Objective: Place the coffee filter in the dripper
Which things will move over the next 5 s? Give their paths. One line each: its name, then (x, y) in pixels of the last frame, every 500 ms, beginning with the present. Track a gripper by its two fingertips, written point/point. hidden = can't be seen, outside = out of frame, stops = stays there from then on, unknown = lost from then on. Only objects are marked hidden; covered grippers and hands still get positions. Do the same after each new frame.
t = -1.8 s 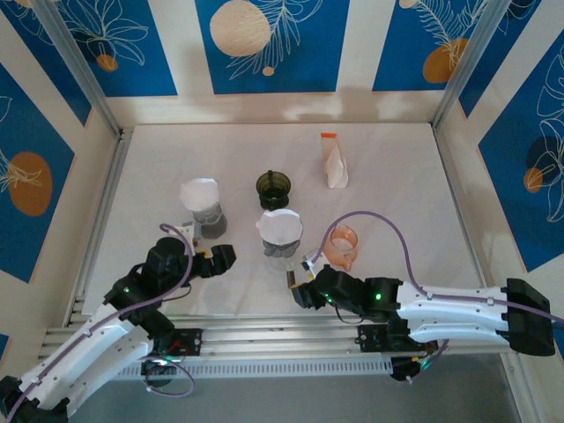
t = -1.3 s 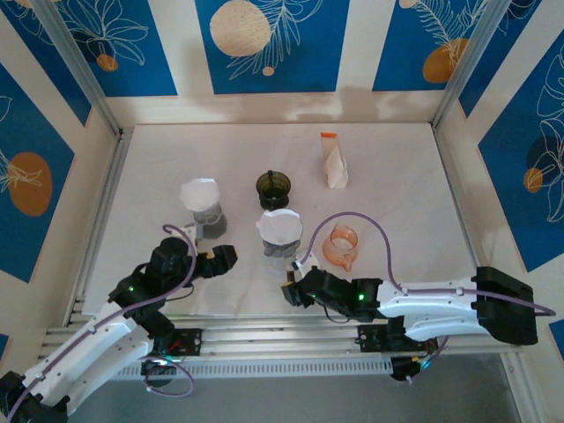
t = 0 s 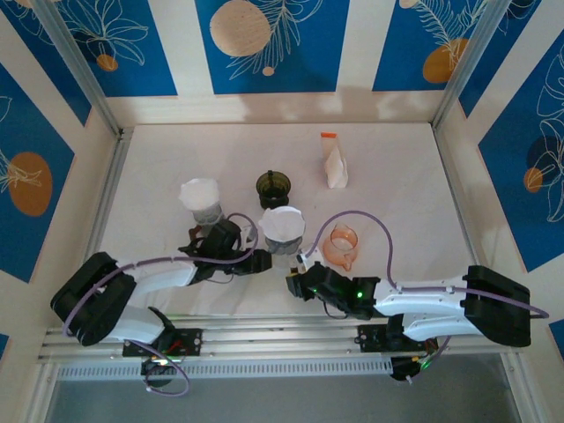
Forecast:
glass carafe with grey lined dripper: (284, 239) (296, 227) (307, 214) (308, 201) (307, 192) (307, 187) stops
orange glass pitcher: (341, 247) (341, 247) (344, 244) (349, 241) (351, 240) (352, 240) (352, 240) (352, 240) (352, 240) (349, 240) (346, 240)
robot's left gripper: (262, 266)/(273, 264) (274, 252)/(283, 250) (281, 239)/(291, 237) (283, 227)/(293, 225) (282, 217)/(292, 214) (284, 214)/(294, 210) (275, 225)/(287, 221) (280, 231)/(295, 227) (262, 237)/(282, 244) (227, 244)/(247, 252) (216, 248)/(238, 255)
robot's right gripper: (290, 275)/(303, 268) (296, 261)/(309, 257) (305, 249)/(316, 246) (305, 236)/(316, 234) (304, 223)/(314, 222) (304, 220)/(315, 220) (300, 230)/(315, 229) (329, 236)/(348, 238) (350, 240)/(369, 245) (350, 247)/(364, 251) (353, 249)/(357, 250)

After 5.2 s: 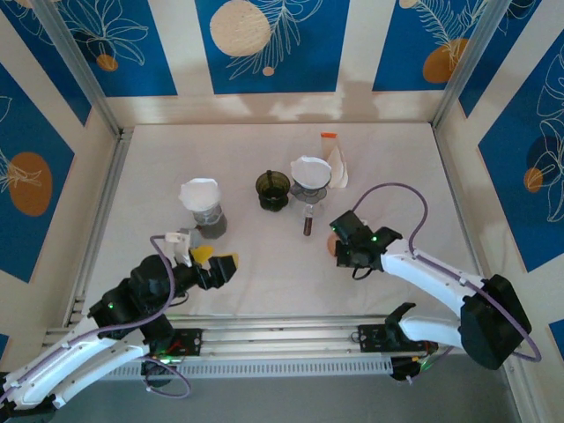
orange glass pitcher: (345, 241) (299, 268) (279, 273) stops
robot's left gripper: (214, 249)/(237, 255) (205, 249)/(229, 254) (202, 251)/(227, 256) (202, 251)/(227, 256) (227, 220)/(249, 222) (250, 189)/(266, 188) (254, 188)/(269, 187) (255, 187)/(268, 187) (254, 188)/(264, 187) (257, 185)/(259, 185) (258, 184)/(259, 184)
robot's right gripper: (345, 255)/(350, 255) (310, 280)/(314, 278) (290, 285)/(293, 283) (284, 287)/(298, 277) (290, 271)/(307, 262) (305, 270)/(323, 262) (314, 267)/(332, 259) (320, 269)/(338, 262) (323, 270)/(342, 263) (326, 271)/(345, 265) (327, 271)/(346, 265)

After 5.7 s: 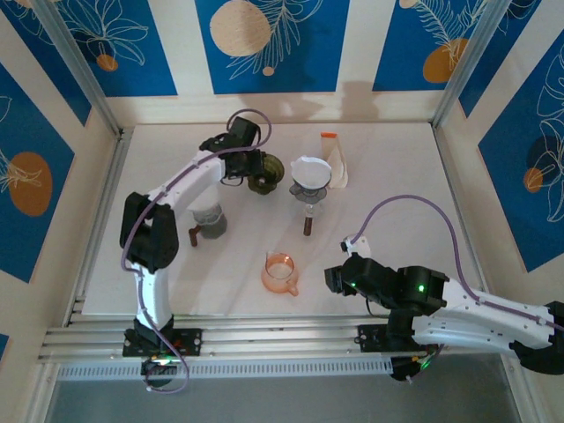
dark green dripper: (265, 174) (260, 142) (253, 173) (272, 244) (277, 257) stops
robot's left gripper: (251, 168)/(251, 168) (241, 138)/(241, 138) (234, 171)/(234, 171) (258, 246)/(258, 246) (261, 249)/(262, 249) (258, 249)/(265, 249) (248, 238)/(274, 238) (212, 230)/(240, 233) (207, 245)/(235, 247) stops
robot's right gripper: (329, 270)/(348, 264) (330, 268)/(349, 263) (331, 267)/(350, 262) (334, 267)/(353, 262) (335, 267)/(355, 263) (336, 268)/(355, 264) (335, 267)/(354, 263) (342, 237)/(357, 239) (353, 180)/(360, 182) (339, 161)/(348, 164) (332, 153)/(340, 159)

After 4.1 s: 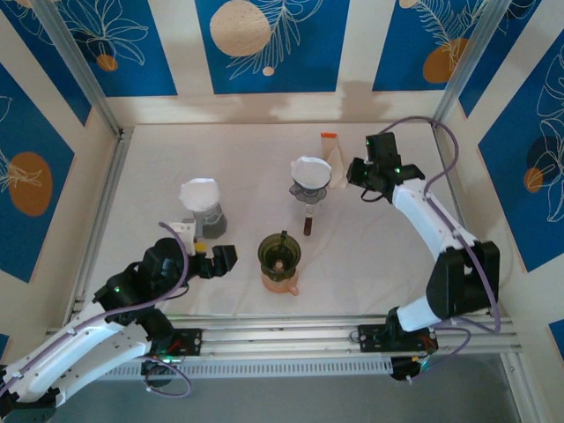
white paper coffee filter: (336, 166) (336, 166) (336, 166) (337, 165) (337, 165) (341, 169) (351, 180) (369, 201) (332, 222) (301, 240) (293, 245)
robot's right gripper: (352, 172)/(359, 174) (337, 160)/(347, 164) (331, 152)/(339, 158) (327, 150)/(335, 157) (330, 159)/(331, 160) (334, 154)/(334, 155) (354, 175)/(355, 175) (371, 199)/(372, 200) (329, 223)/(330, 223) (300, 240)/(301, 240) (276, 247)/(277, 247)

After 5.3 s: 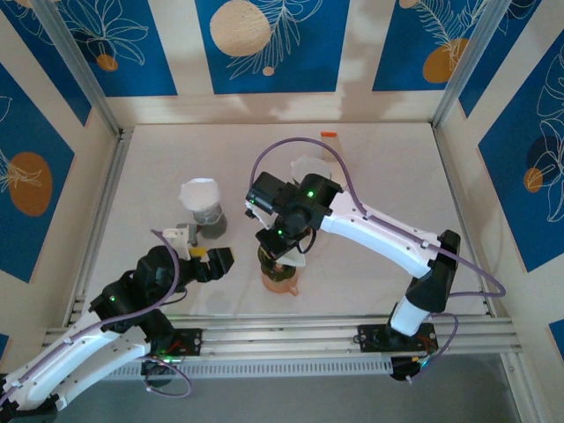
robot's left gripper: (207, 250)/(232, 250) (207, 251)/(232, 251) (207, 251)/(232, 251) (207, 252)/(233, 252) (217, 251)/(243, 253) (228, 249)/(253, 251) (234, 247)/(259, 250) (243, 247)/(260, 248) stops
robot's right gripper: (271, 251)/(272, 250) (269, 253)/(270, 253) (268, 251)/(269, 250) (265, 258)/(275, 252) (273, 245)/(289, 235) (281, 240)/(291, 232) (286, 237)/(287, 236) (287, 237)/(288, 236) (286, 244)/(302, 233) (287, 261)/(304, 246) (295, 243)/(301, 239)

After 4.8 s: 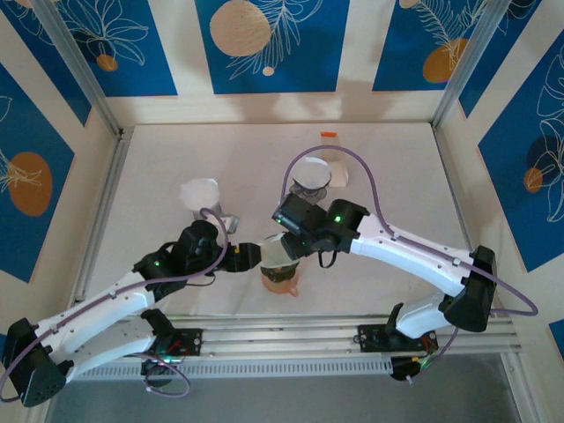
robot's left gripper: (244, 251)/(261, 251) (244, 251)/(262, 252) (244, 251)/(262, 251) (239, 249)/(261, 249) (240, 250)/(260, 251) (241, 253)/(260, 253) (241, 253)/(260, 253) (238, 250)/(260, 250) (237, 250)/(259, 249) (248, 227)/(269, 231) (253, 236)/(270, 240)
robot's right gripper: (292, 245)/(308, 235) (296, 244)/(297, 243) (289, 249)/(307, 238) (287, 253)/(304, 242) (281, 252)/(301, 241) (279, 256)/(298, 245) (283, 251)/(303, 241) (296, 236)/(318, 227) (294, 254)/(314, 244) stops

